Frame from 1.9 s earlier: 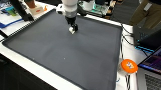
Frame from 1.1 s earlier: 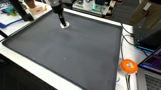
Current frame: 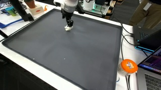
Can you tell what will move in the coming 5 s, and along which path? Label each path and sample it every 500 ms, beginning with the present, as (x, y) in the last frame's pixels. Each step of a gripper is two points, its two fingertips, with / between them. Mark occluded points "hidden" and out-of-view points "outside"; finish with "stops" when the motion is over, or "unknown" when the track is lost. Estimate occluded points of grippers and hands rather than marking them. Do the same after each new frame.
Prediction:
white putty lump: (68, 28) (69, 29) (70, 30) stops
gripper: (63, 19)/(68, 27) (66, 19)/(71, 27) (64, 17)/(69, 26) (63, 15)/(70, 23) outside/(72, 7) outside/(72, 3) outside outside/(76, 2) (60, 10)/(73, 15) (59, 20)/(70, 26) (58, 25)/(69, 31)

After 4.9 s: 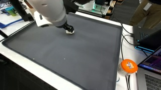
gripper: (58, 25)/(69, 31) (59, 25)/(69, 31) (60, 27)/(70, 32) (61, 29)/(70, 34) (62, 28)/(71, 33) (63, 28)/(72, 33) (62, 27)/(71, 33) (62, 25)/(72, 31) (64, 19)/(74, 26) (64, 20)/(74, 26) (64, 24)/(72, 29)

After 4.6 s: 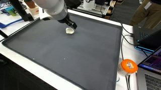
gripper: (64, 21)/(73, 28) (64, 23)/(72, 29) (66, 19)/(74, 24) (65, 22)/(73, 27) (66, 22)/(73, 27) (67, 20)/(75, 24) (66, 21)/(74, 24) (66, 22)/(74, 25) (70, 22)/(79, 24) (69, 22)/(78, 24) (70, 20)/(78, 23)

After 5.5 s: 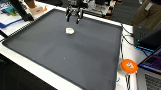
gripper: (68, 22)/(77, 24) (67, 23)/(76, 25) (66, 23)/(75, 25) (66, 26)/(75, 28) (65, 27)/(74, 29) (64, 27)/(73, 29) (64, 27)/(73, 29) (66, 28)/(75, 30) (68, 29)/(77, 31) (68, 27)/(77, 29) (67, 19)/(76, 21)

